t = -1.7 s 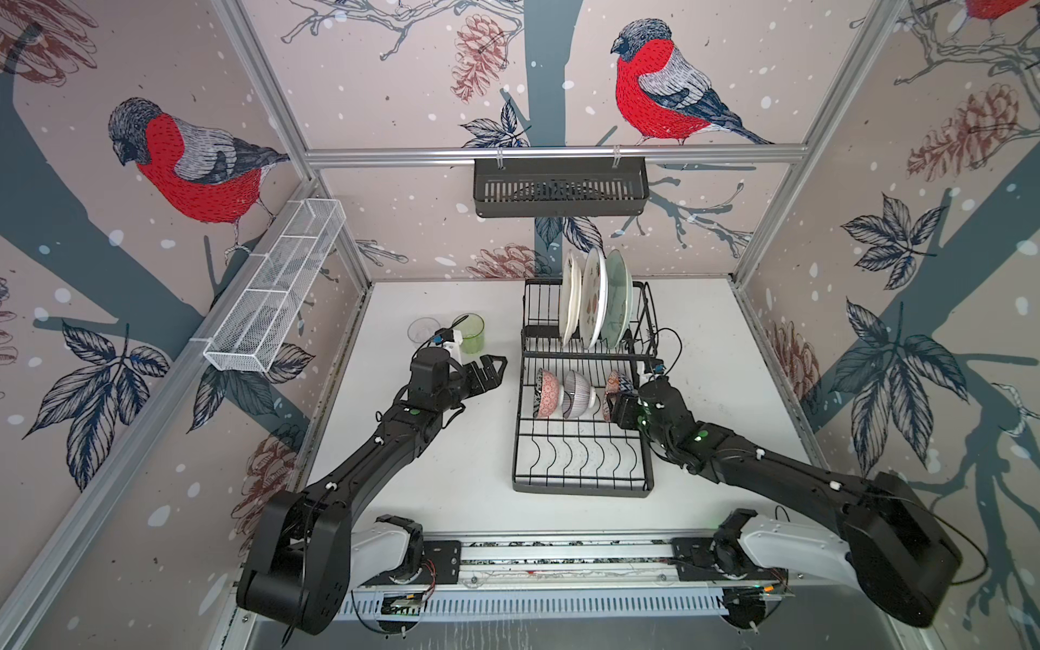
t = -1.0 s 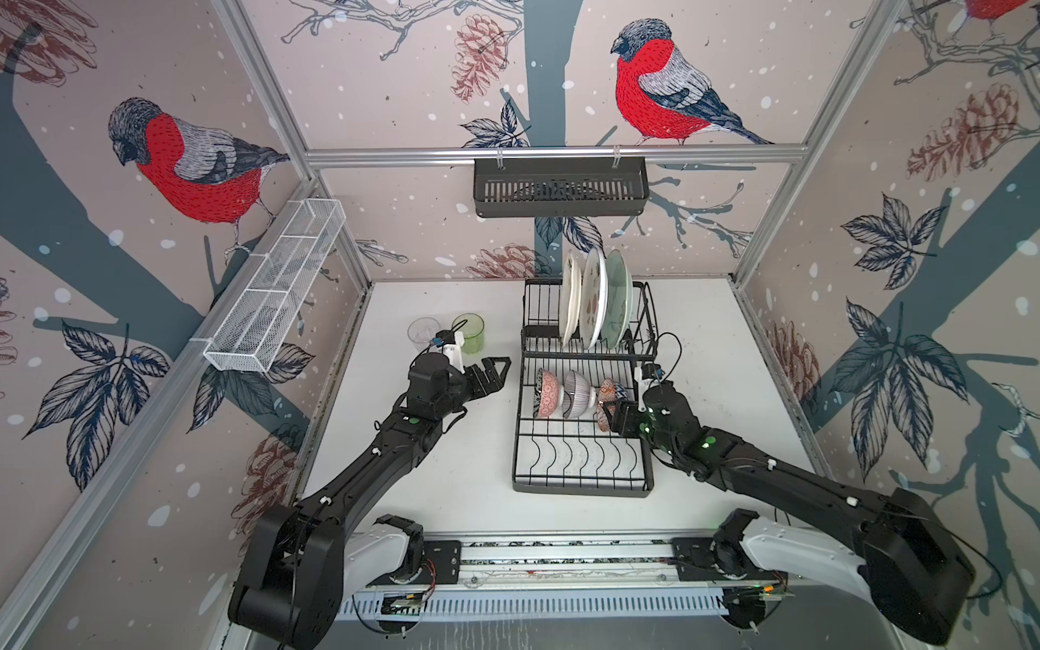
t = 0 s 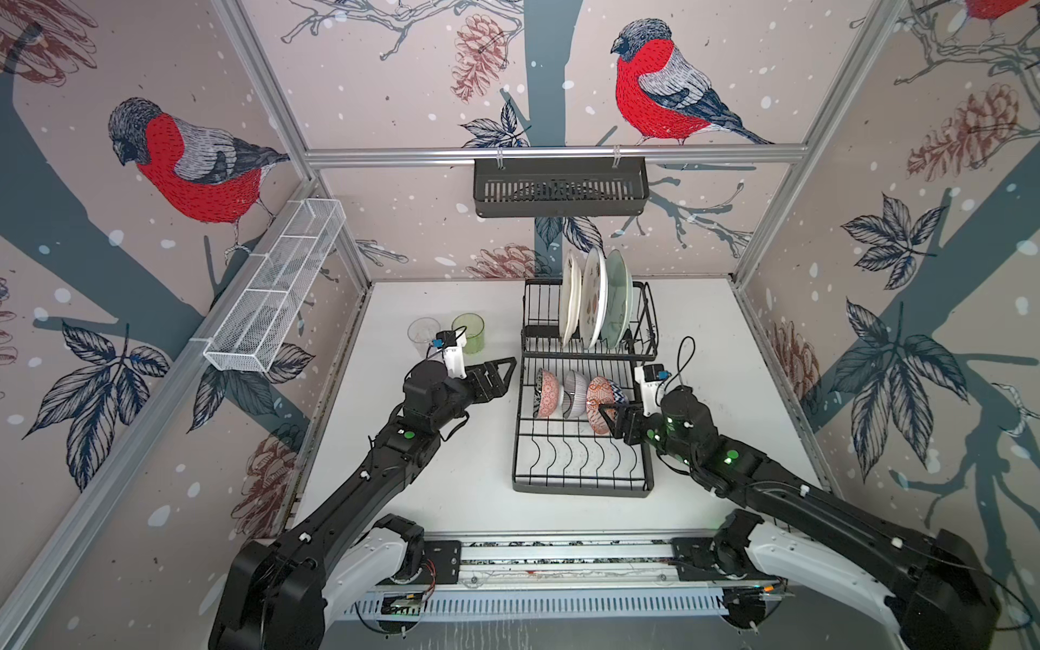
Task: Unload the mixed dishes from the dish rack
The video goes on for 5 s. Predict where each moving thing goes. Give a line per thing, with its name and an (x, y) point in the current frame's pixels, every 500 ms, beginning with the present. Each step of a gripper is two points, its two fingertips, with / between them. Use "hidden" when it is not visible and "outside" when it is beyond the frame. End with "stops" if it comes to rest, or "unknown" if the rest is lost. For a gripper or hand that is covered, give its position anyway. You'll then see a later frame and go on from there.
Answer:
orange patterned bowl: (601, 403) (582, 403) (562, 401) (549, 397) (541, 396) (536, 396) (530, 396) (529, 397) (533, 398) (532, 397) (524, 393)
left gripper: (517, 359)/(507, 392) (520, 365)/(510, 397) (525, 371)/(514, 403) (529, 379)/(518, 410) (534, 388)/(520, 415) (534, 389)/(519, 416) (532, 389)/(518, 416) (531, 391)/(517, 416) (530, 393)/(518, 414) (527, 393)/(520, 405) (516, 392)/(511, 400)
right gripper: (598, 406)/(605, 414) (579, 405)/(586, 413) (562, 402)/(568, 410) (550, 397)/(556, 405) (541, 396)/(546, 405) (536, 396)/(542, 405) (530, 395)/(537, 405) (526, 396)/(534, 407) (526, 395)/(538, 417) (529, 392)/(545, 421) (541, 397)/(559, 427)

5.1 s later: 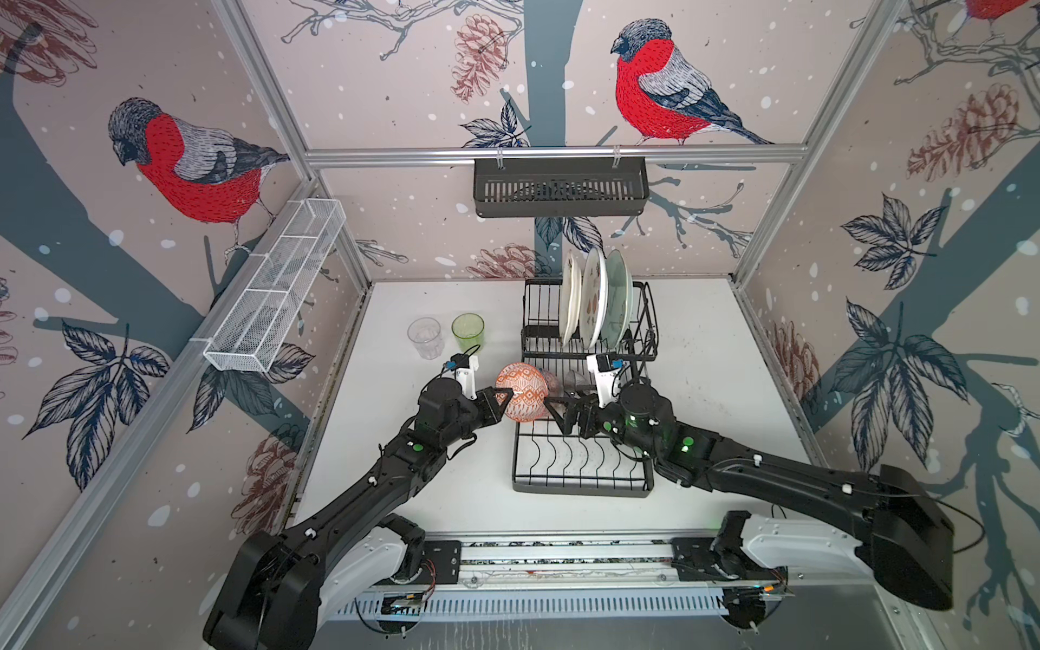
orange patterned bowl: (522, 392) (504, 386) (483, 381) (461, 381) (455, 383) (451, 379) stops
left gripper: (514, 392)/(509, 400) (494, 390)/(492, 399) (473, 388)/(473, 397) (453, 388)/(455, 396) (450, 387)/(454, 396) (452, 376)/(460, 391) (464, 368)/(470, 390) (489, 367)/(488, 393) (496, 373)/(492, 399) stops
right gripper: (544, 398)/(562, 429) (561, 402)/(578, 437) (578, 408)/(594, 445) (597, 417)/(614, 456) (607, 421)/(622, 460) (602, 425)/(618, 464) (595, 425)/(610, 462) (583, 418)/(596, 452) (570, 409)/(583, 439) (561, 409)/(574, 435) (562, 407)/(574, 432)

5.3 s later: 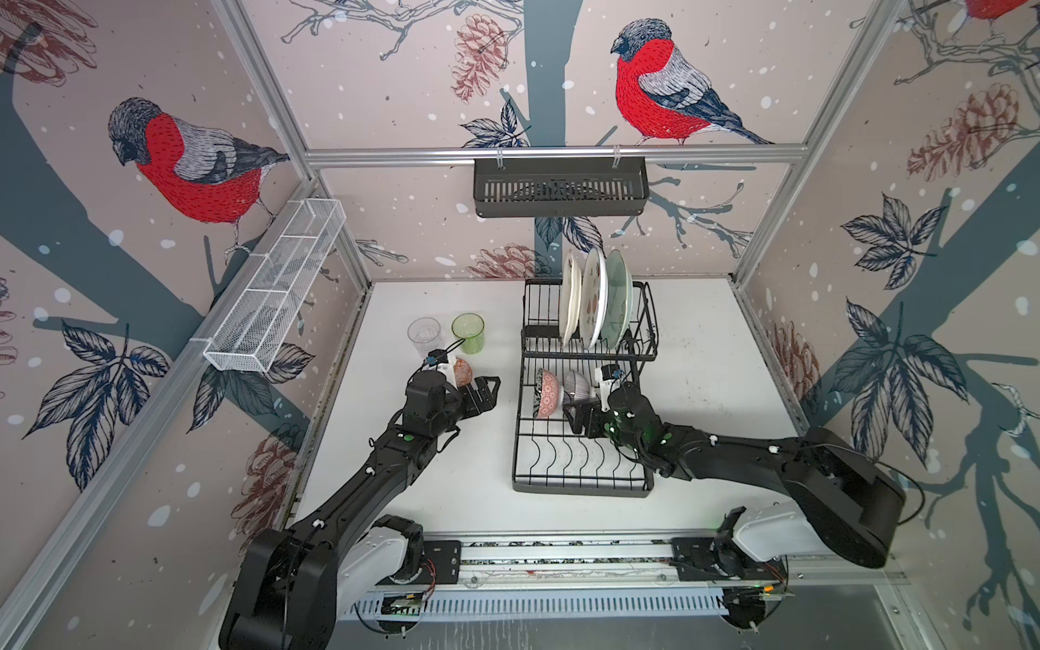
lilac striped bowl: (575, 395) (575, 395) (577, 394) (580, 394) (581, 396) (579, 398) hidden hidden (585, 390) (604, 391) (609, 392)
left gripper: (501, 377)/(496, 405) (501, 377)/(496, 406) (501, 378)/(496, 406) (503, 379)/(496, 406) (504, 379)/(497, 407) (509, 380)/(500, 409) (525, 387)/(515, 416) (541, 393)/(530, 422) stops
right gripper: (562, 406)/(574, 431) (565, 405)/(574, 423) (568, 404)/(575, 419) (571, 403)/(578, 416) (575, 404)/(581, 417) (578, 405)/(587, 420) (584, 401)/(597, 423) (590, 396)/(608, 426) (600, 396)/(612, 423) (602, 402)/(610, 422) (594, 403)/(602, 420)

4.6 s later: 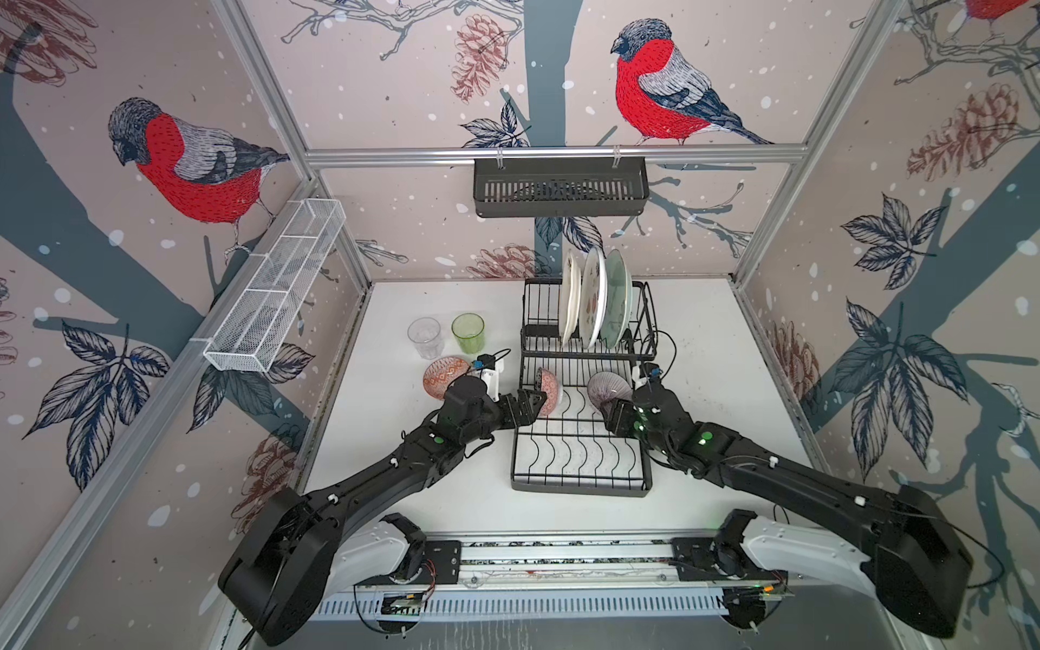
lilac striped bowl: (609, 392) (608, 392) (608, 392) (609, 394) (608, 395) hidden hidden hidden hidden hidden (453, 375)
left gripper: (546, 392)/(535, 421) (546, 392)/(535, 421) (545, 392)/(534, 421) (542, 393)/(530, 422) (538, 389)/(527, 420) (526, 382)/(517, 413) (487, 370)/(488, 400) (451, 361)/(462, 390) (432, 361)/(448, 390) (417, 362)/(437, 390) (406, 361)/(430, 390)
right gripper: (601, 403)/(609, 422) (592, 403)/(600, 420) (586, 403)/(594, 418) (590, 402)/(596, 420) (586, 408)/(592, 425) (575, 418)/(582, 435) (536, 407)/(544, 426) (499, 397)/(508, 417) (471, 390)/(481, 411) (455, 383)/(465, 403) (442, 381)/(453, 400)

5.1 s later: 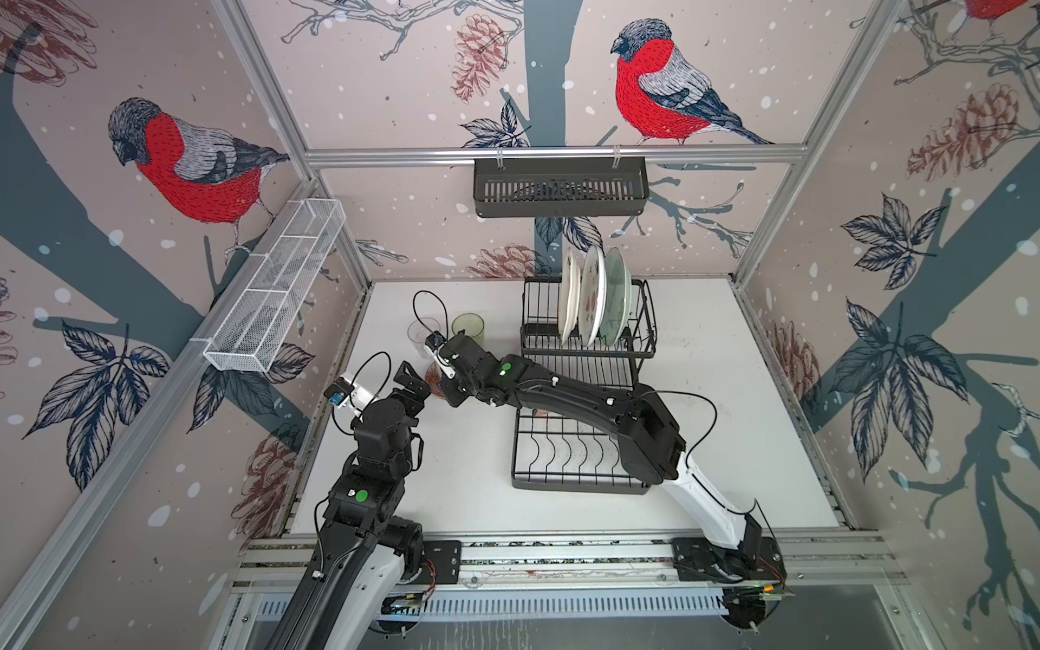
left gripper: (405, 361)/(429, 390) (403, 361)/(428, 390) (416, 361)/(435, 392) (437, 361)/(449, 396) (461, 363)/(463, 400) (472, 366)/(471, 403) (478, 369)/(474, 405) (481, 370)/(478, 406) stops
right gripper: (440, 382)/(452, 401) (438, 380)/(452, 401) (454, 382)/(469, 407) (482, 388)/(498, 416) (516, 408)/(532, 438) (533, 419)/(546, 449) (540, 416)/(551, 447) (535, 406)/(546, 435) (534, 400)/(544, 428) (539, 398)/(546, 416) (545, 402)/(552, 414)

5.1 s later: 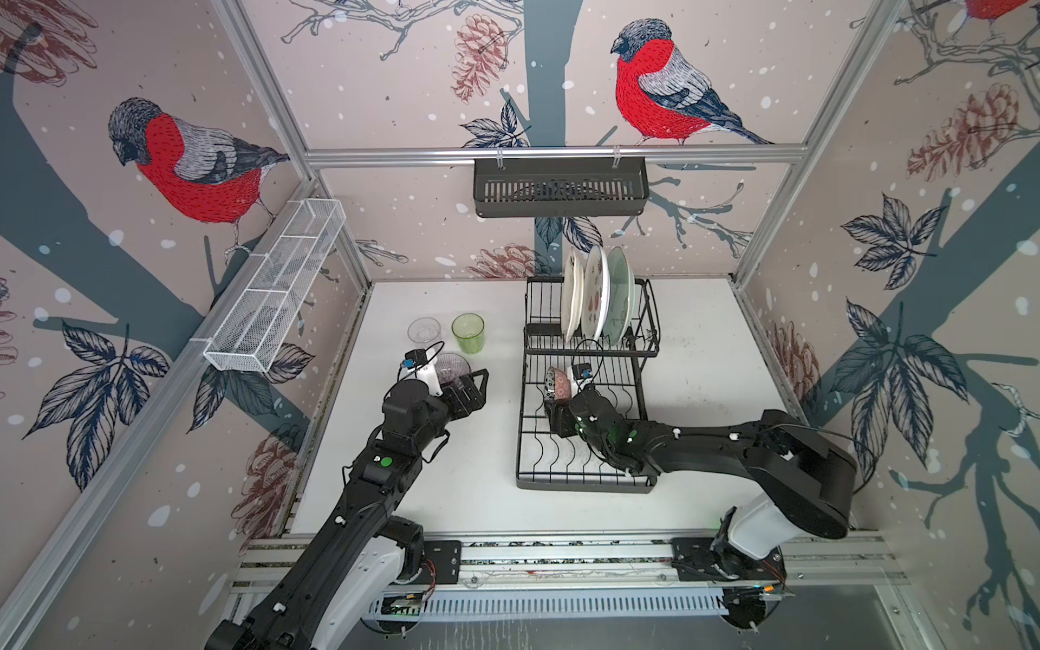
pink bowl with black floral interior: (561, 392) (568, 396) (572, 400) (566, 403) (549, 403) (544, 404) (541, 405) (534, 402) (523, 398) (495, 383) (470, 369)
left gripper: (488, 370)/(484, 405) (491, 374)/(486, 408) (499, 385)/(494, 416) (513, 395)/(501, 424) (528, 404)/(518, 430) (530, 402)/(520, 426) (530, 401)/(520, 421) (522, 399)/(517, 413) (510, 398)/(506, 408) (483, 390)/(481, 398) (458, 378)/(459, 387)
right gripper: (546, 403)/(552, 414) (554, 409)/(560, 419) (565, 411)/(572, 421) (560, 415)/(567, 424) (545, 416)/(554, 426) (541, 416)/(551, 428) (538, 416)/(552, 436) (535, 413)/(556, 442) (537, 408)/(557, 441) (559, 398)/(575, 436) (582, 399)/(598, 439)

